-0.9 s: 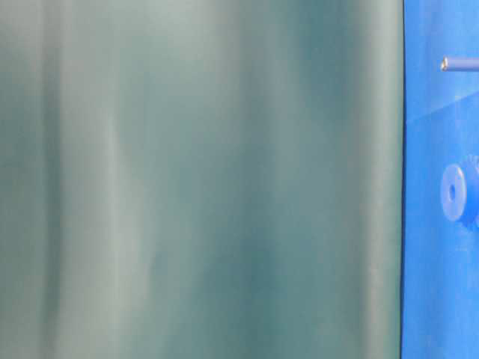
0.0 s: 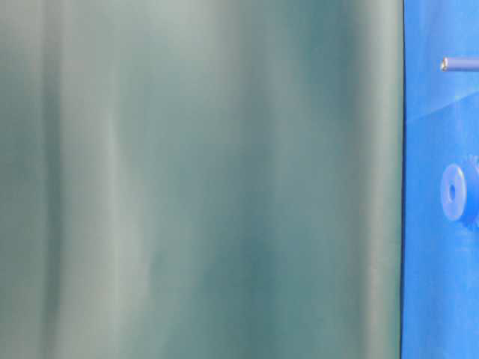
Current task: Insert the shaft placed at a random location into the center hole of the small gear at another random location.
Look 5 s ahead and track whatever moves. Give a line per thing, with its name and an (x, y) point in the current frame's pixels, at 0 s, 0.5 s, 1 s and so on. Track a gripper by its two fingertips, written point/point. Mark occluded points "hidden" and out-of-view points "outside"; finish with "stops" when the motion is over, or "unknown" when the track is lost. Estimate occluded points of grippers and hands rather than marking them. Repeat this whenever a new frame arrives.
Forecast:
light blue shaft: (466, 64) (466, 64) (466, 64) (450, 65) (423, 65) (402, 72) (398, 131) (405, 188) (423, 202) (421, 201) (385, 198)
black robot gripper: outside outside (469, 82)/(435, 77) (445, 81)/(420, 77) (404, 81)/(395, 76) (378, 87)/(375, 82) (376, 146)/(373, 141) (384, 203)/(381, 198) (402, 219)/(399, 214) (400, 219)/(397, 213) (365, 214)/(362, 208)

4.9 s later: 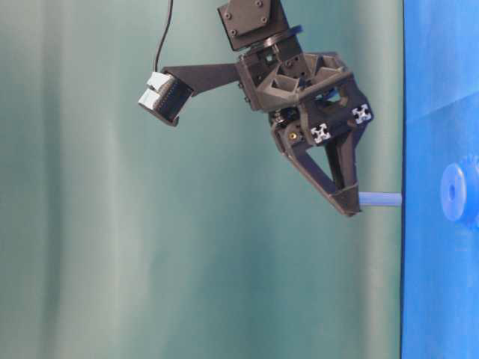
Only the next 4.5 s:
light blue shaft: (376, 199) (426, 195) (391, 197) (405, 196) (441, 195) hidden hidden hidden hidden (466, 193)
black robot gripper: (356, 214)/(352, 209) (406, 212)/(403, 207) (371, 213)/(368, 208) (384, 213)/(381, 207) (421, 212)/(418, 207) (439, 211)/(436, 206) (451, 211)/(442, 203) (447, 213)/(414, 196) (408, 207)/(381, 192) (377, 203)/(355, 188)

